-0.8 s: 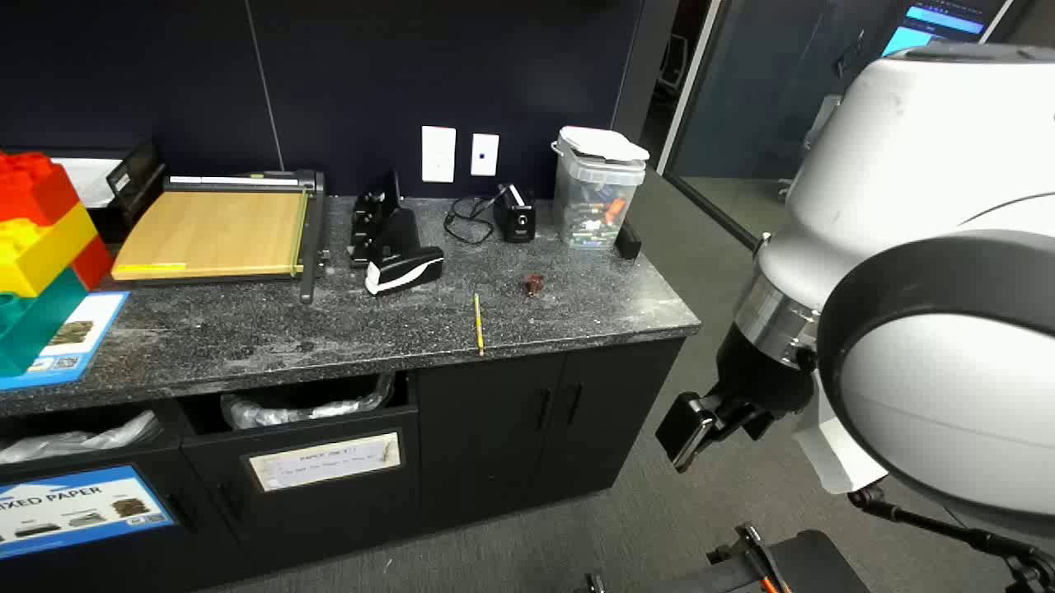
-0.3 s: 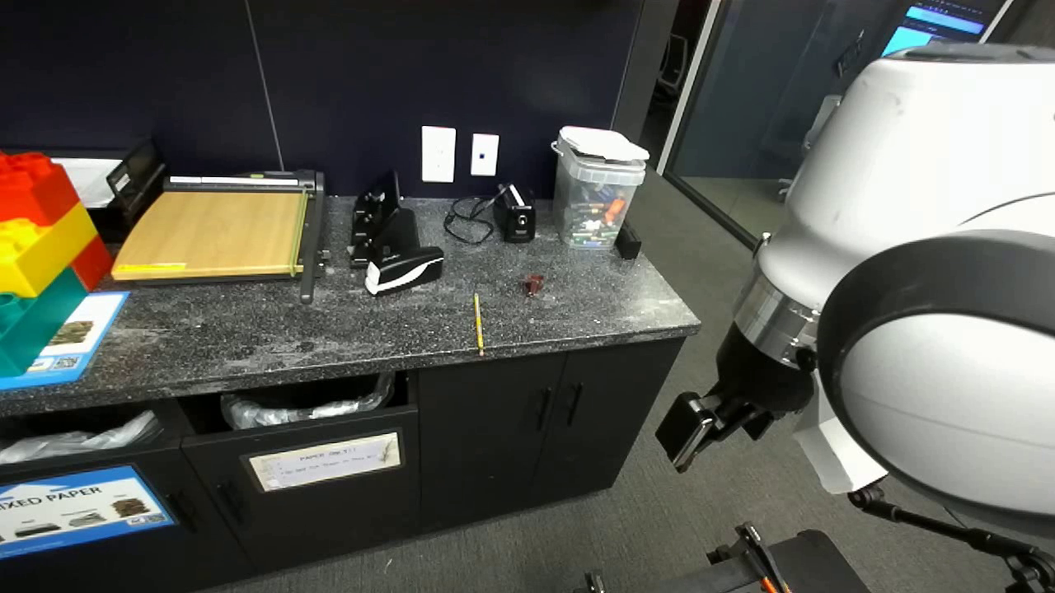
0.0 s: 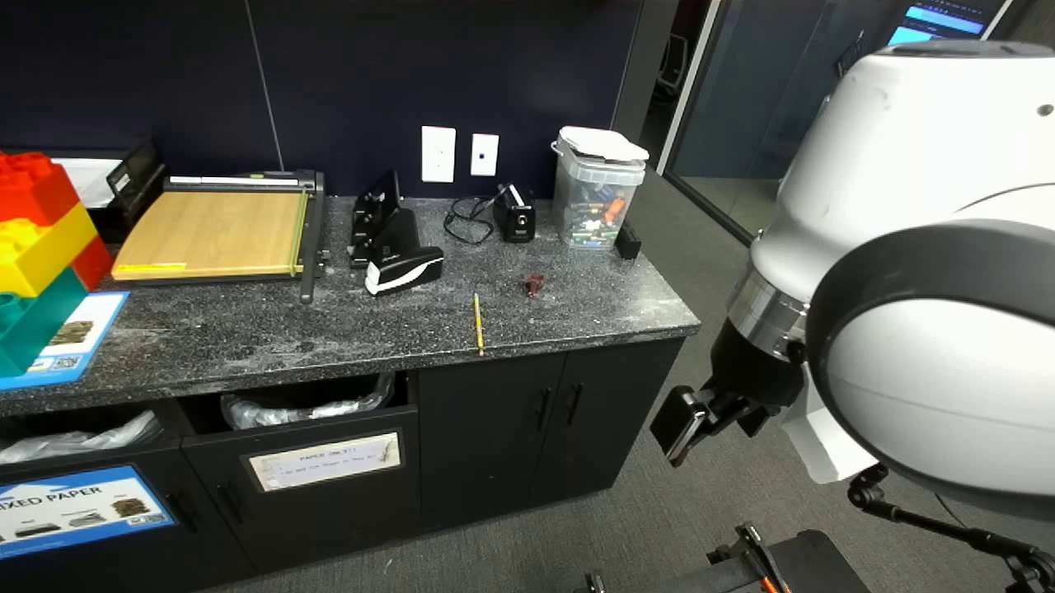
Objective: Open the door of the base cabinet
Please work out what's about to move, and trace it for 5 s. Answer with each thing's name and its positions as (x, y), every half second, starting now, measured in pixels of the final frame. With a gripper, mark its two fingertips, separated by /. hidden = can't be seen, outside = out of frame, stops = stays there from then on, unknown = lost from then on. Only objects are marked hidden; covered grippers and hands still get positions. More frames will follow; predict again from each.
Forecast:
gripper: (745, 430)/(676, 456) (667, 377)/(602, 383) (600, 383)/(546, 379) (569, 425)/(524, 422) (565, 436)/(523, 433) (561, 425)/(522, 419) (561, 416)/(524, 408) (552, 406)/(524, 401) (552, 403)/(545, 401) (552, 408)/(546, 406) (552, 414)/(546, 412)

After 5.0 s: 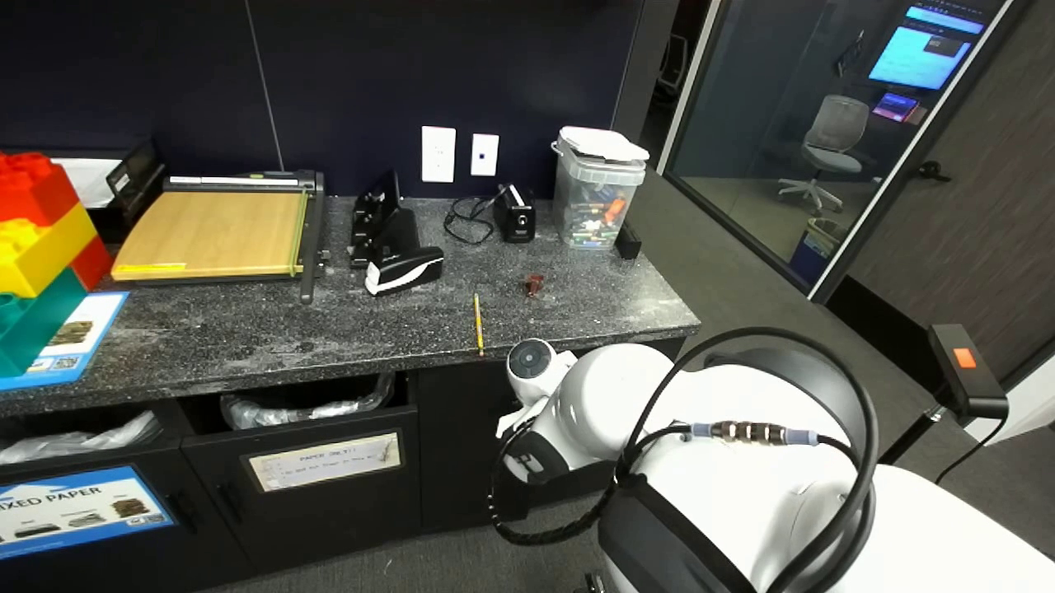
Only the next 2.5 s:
black cabinet door: (481, 441) (483, 458) (473, 475) (461, 492) (446, 501) (443, 502)
gripper: (552, 414)/(546, 412) (551, 432)/(544, 432) (527, 487)/(520, 486) (514, 505)/(504, 503) (448, 564)/(403, 568) (498, 578)/outside

